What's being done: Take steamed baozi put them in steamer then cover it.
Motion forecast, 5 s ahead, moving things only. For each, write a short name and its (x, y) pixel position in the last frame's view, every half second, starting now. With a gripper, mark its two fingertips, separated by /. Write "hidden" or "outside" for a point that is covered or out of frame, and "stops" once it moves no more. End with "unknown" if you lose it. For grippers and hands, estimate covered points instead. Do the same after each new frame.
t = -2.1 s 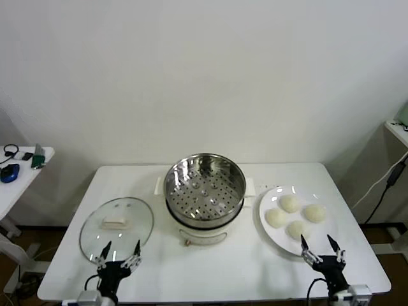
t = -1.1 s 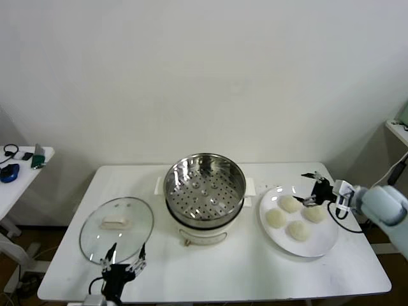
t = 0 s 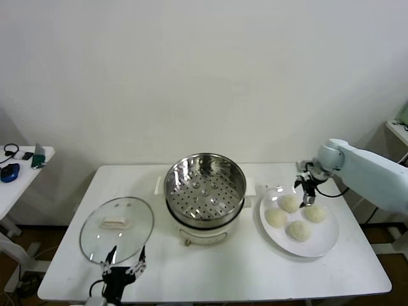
white baozi: (290, 203) (288, 203) (288, 203) (277, 182) (265, 160) (227, 162) (209, 174) (206, 176) stops
robot's right gripper: (297, 191)/(302, 211) (293, 194)/(297, 214) (292, 197)/(295, 212) (289, 187)/(293, 202) (250, 147)/(263, 161) (209, 165)/(228, 171) (204, 171)/(222, 174) (199, 173)/(219, 177) (217, 154)/(238, 165) (276, 176)/(288, 197) (287, 201)/(294, 224)

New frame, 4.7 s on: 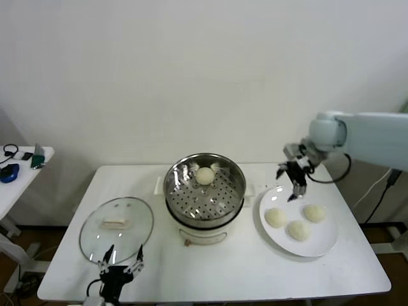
white baozi: (276, 217) (276, 217) (275, 217) (273, 215) (270, 183) (215, 159) (188, 184) (184, 189) stops
robot's right gripper: (284, 189)/(293, 212) (284, 205)/(290, 227) (277, 208)/(282, 228) (278, 205)/(282, 223) (264, 165)/(269, 182) (209, 157)/(214, 175) (188, 179)/(193, 196) (186, 179)/(193, 199) (234, 166)/(243, 187) (291, 200)/(301, 223) (301, 216)/(309, 239)

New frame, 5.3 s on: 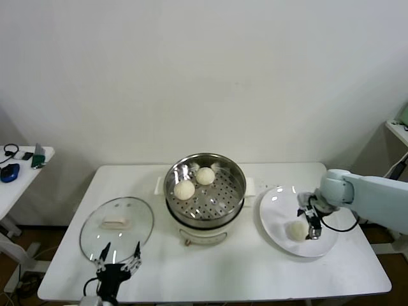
white baozi: (298, 230) (297, 224) (279, 206) (236, 172) (213, 192) (206, 206) stops
white baozi: hidden hidden (314, 213) (314, 213) (314, 213) (314, 213) (314, 213) (314, 213) (314, 213) (313, 209) (310, 198)
robot's right gripper: (302, 220)/(309, 243) (299, 222)/(305, 240) (285, 183)/(295, 200) (225, 160)/(244, 171) (203, 194)/(223, 198) (197, 207)/(218, 209) (209, 185)/(233, 193) (297, 173)/(313, 194) (319, 198)/(330, 219) (316, 204)/(325, 225) (316, 208)/(323, 224)

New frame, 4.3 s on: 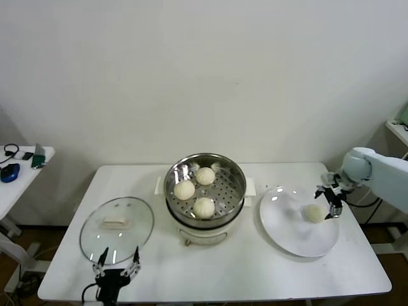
white baozi: (314, 213) (311, 202) (308, 192) (268, 154) (230, 173) (222, 187) stops
robot's left gripper: (109, 244)/(137, 242) (109, 244)/(138, 243) (109, 243)/(138, 241) (110, 238)/(139, 237) (107, 240)/(136, 238) (106, 240)/(135, 238) (105, 239)/(134, 238) (108, 232)/(137, 232) (110, 217)/(140, 218) (100, 205)/(129, 214) (96, 205)/(114, 219)
robot's right gripper: (319, 202)/(328, 223) (315, 206)/(323, 225) (315, 198)/(320, 213) (266, 149)/(271, 166) (226, 168)/(232, 185) (225, 184)/(231, 200) (222, 175)/(230, 196) (232, 131)/(226, 153) (287, 134)/(270, 150) (305, 189)/(285, 198) (316, 232)/(293, 236)

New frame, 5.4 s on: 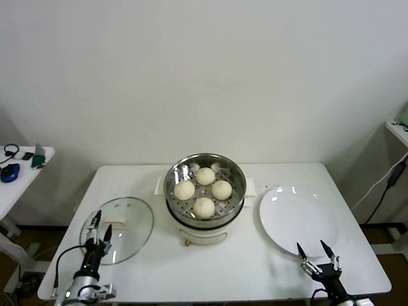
glass lid with white handle: (117, 230) (117, 230) (116, 230) (115, 231) (110, 219) (119, 194) (164, 181) (197, 179) (201, 183) (205, 186) (205, 186)
robot's left gripper: (102, 208)/(113, 221) (107, 208)/(115, 222) (108, 205)/(113, 217) (111, 209)/(112, 213) (106, 204)/(107, 206) (101, 167)/(102, 168) (155, 156)/(156, 158) (197, 155)/(197, 156) (202, 161)/(202, 162) (201, 163)/(201, 165) (202, 164)/(203, 172)
robot's right gripper: (319, 242)/(295, 244) (321, 246)/(297, 248) (324, 247)/(299, 249) (321, 245)/(296, 247) (322, 239)/(297, 241) (322, 230)/(295, 232) (322, 229)/(295, 232) (327, 230)/(300, 233) stops

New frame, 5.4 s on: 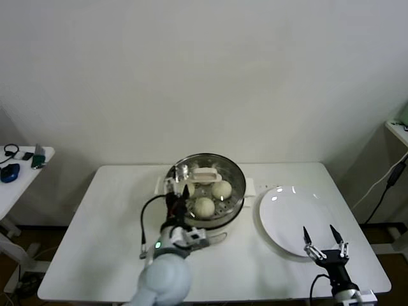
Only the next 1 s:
robot's left gripper: (178, 164)/(188, 180) (128, 188)/(154, 198) (112, 204)/(141, 205)
robot's right gripper: (329, 227)/(302, 229) (325, 227)/(298, 229) (320, 231)/(294, 233)

